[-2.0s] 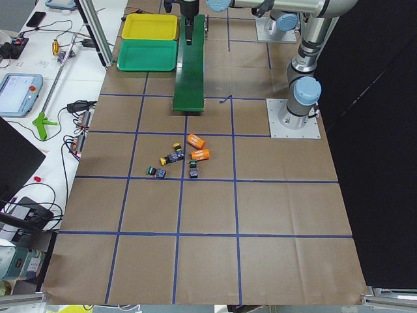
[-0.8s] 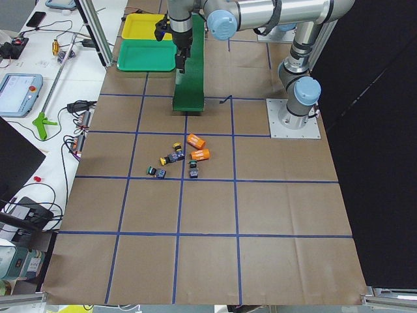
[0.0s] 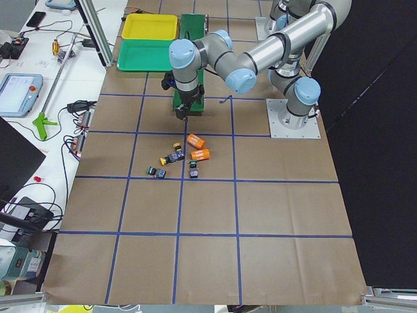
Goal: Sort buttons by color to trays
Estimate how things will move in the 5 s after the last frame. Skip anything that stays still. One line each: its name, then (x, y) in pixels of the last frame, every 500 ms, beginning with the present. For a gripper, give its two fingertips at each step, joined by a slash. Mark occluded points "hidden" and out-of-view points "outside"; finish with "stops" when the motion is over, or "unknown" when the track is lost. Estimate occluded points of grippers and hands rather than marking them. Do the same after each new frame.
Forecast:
green push button: (194, 169) (194, 169) (194, 169) (194, 169) (194, 169) (192, 165) (187, 150) (182, 135) (183, 117) (186, 100) (188, 85)
robot's left gripper: (186, 119)/(198, 104) (179, 149)/(196, 137) (176, 163)/(194, 155) (177, 169)/(196, 164) (185, 170)/(203, 167) (188, 172)/(197, 170) (186, 164)/(195, 162) (178, 138)/(187, 135) (175, 99)/(183, 99) (180, 85)/(188, 86) (187, 89)/(194, 89)

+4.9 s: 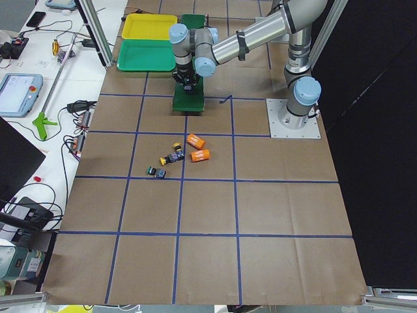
green push button: (188, 85) hidden hidden hidden hidden (192, 60) hidden hidden hidden hidden (174, 27)
orange cylinder: (195, 141) (195, 141) (195, 141) (195, 141) (195, 141) (195, 141) (194, 121) (192, 100) (192, 88) (193, 85) hidden
robot's left gripper: (186, 88)/(193, 88) (182, 93)/(197, 92) (184, 112)/(201, 105) (187, 139)/(201, 128) (191, 149)/(202, 137) (193, 144)/(199, 138) (185, 116)/(193, 111) (187, 95)/(196, 93) (187, 91)/(198, 90) (182, 91)/(199, 87) (182, 108)/(199, 101)
robot's right gripper: outside (209, 1)/(194, 0) (204, 5)/(189, 3) (203, 8)/(187, 7) (199, 15)/(184, 14) (195, 32)/(179, 30) (194, 46)/(179, 44) (196, 51)/(182, 49) (195, 46)/(184, 44) (190, 36)/(184, 35) (176, 31)/(169, 29)

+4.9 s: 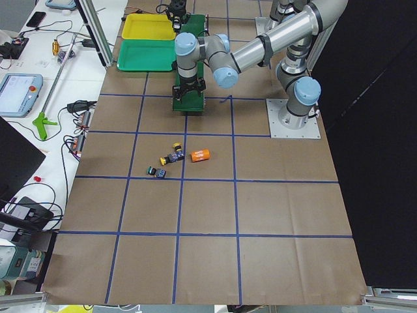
green push button: (177, 24) (165, 38) (161, 46) (162, 51) (163, 56) stops
orange cylinder: hidden (192, 67) (193, 63) (193, 58) (194, 52) (194, 47) (194, 42) (195, 36) hidden hidden hidden
orange cylinder: (200, 155) (200, 155) (200, 155) (200, 155) (201, 155) (198, 147) (195, 138) (191, 110) (190, 90) (190, 82) (190, 77)
robot's left gripper: (182, 103)/(199, 97) (185, 128)/(198, 117) (190, 153)/(197, 139) (197, 160)/(199, 145) (199, 160)/(201, 148) (200, 159)/(202, 151) (192, 143)/(196, 136) (184, 111)/(192, 106) (186, 89)/(194, 87) (186, 85)/(195, 84) (179, 89)/(195, 86)
robot's right gripper: (180, 30)/(173, 28) (165, 43)/(159, 42) (167, 49)/(155, 47) (177, 32)/(161, 30) (194, 11)/(178, 10) (200, 11)/(184, 11) stops

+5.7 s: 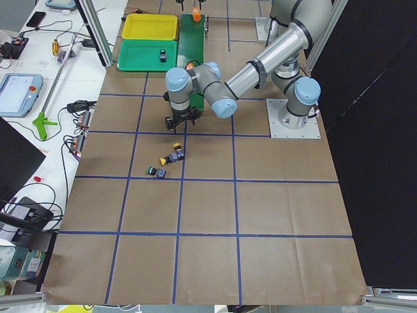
orange cylinder: (190, 70) (191, 64) (191, 59) (191, 53) (191, 47) hidden hidden (193, 31) (193, 26) (194, 21) (194, 16)
yellow push button: (179, 151) (179, 151) (179, 151) (178, 133) (177, 114) (181, 98) (188, 85) (191, 77) (191, 71) (191, 65) (191, 59)
robot's left gripper: (175, 132)/(193, 125) (171, 149)/(188, 142) (172, 151)/(188, 146) (176, 148)/(182, 146) (174, 120)/(180, 119) (182, 95)/(188, 95) (187, 86)/(193, 86) (176, 102)/(194, 101) (168, 121)/(187, 123) (165, 138)/(182, 143) (161, 148)/(177, 156)
robot's right gripper: (200, 11)/(184, 12) (200, 11)/(184, 12) (206, 11)/(190, 12) (206, 12)/(190, 12) (205, 12)/(190, 13) (206, 13)/(190, 13) (206, 13)/(190, 13) (206, 13)/(190, 13) (204, 14)/(188, 14) (196, 27)/(180, 25) (193, 47)/(177, 44)

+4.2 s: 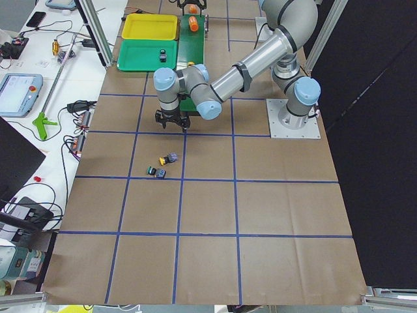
orange cylinder: (192, 8) hidden hidden hidden hidden hidden hidden hidden (178, 15) stops
orange cylinder: (194, 23) (194, 19) (194, 16) hidden hidden hidden (193, 8) stops
yellow push button: (191, 68) (191, 62) (191, 57) (191, 51) (191, 45) (188, 36) (183, 25) (178, 23) (172, 29) (169, 31) (169, 31)
yellow push button: (168, 159) (168, 159) (168, 159) (168, 159) (168, 159) (170, 152) (174, 141) (179, 124) (185, 102) hidden hidden
robot's left gripper: (166, 128)/(184, 131) (163, 145)/(180, 151) (161, 149)/(176, 158) (161, 151)/(176, 159) (163, 155)/(178, 163) (164, 157)/(176, 163) (171, 147)/(181, 149) (177, 115)/(186, 113) (185, 96)/(194, 93) (184, 96)/(195, 92) (174, 108)/(190, 100)
robot's right gripper: (200, 18)/(185, 17) (194, 37)/(178, 34) (193, 50)/(178, 48) (198, 52)/(183, 51) (198, 48)/(184, 47) (194, 43)/(189, 43) (189, 30)/(184, 30) (175, 23)/(170, 22) (168, 27)/(163, 26) (176, 18)/(162, 16) (187, 18)/(173, 14)

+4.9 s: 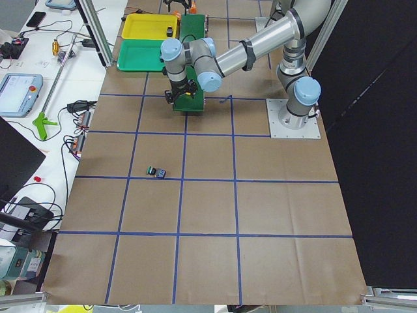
yellow push button: hidden hidden (191, 72) (191, 68) (191, 62) (191, 56) hidden hidden hidden hidden (158, 18)
green push button: (156, 172) (156, 172) (156, 172) (156, 172) (157, 169) (159, 157) (166, 130) (175, 94) (186, 77) (190, 75) (192, 72)
robot's left gripper: (176, 105)/(192, 98) (168, 125)/(182, 113) (156, 154)/(169, 140) (151, 173)/(162, 158) (158, 180)/(166, 168) (159, 170)/(164, 163) (165, 130)/(171, 124) (171, 92)/(178, 89) (186, 81)/(193, 80) (188, 80)/(197, 79) (183, 71)/(200, 66)
robot's right gripper: (185, 16)/(170, 13) (194, 22)/(179, 19) (198, 25)/(183, 24) (199, 26)/(183, 26) (201, 35)/(185, 35) (200, 49)/(184, 48) (202, 52)/(188, 52) (198, 48)/(189, 47) (191, 34)/(184, 34) (174, 20)/(167, 19) (161, 23)/(154, 22)

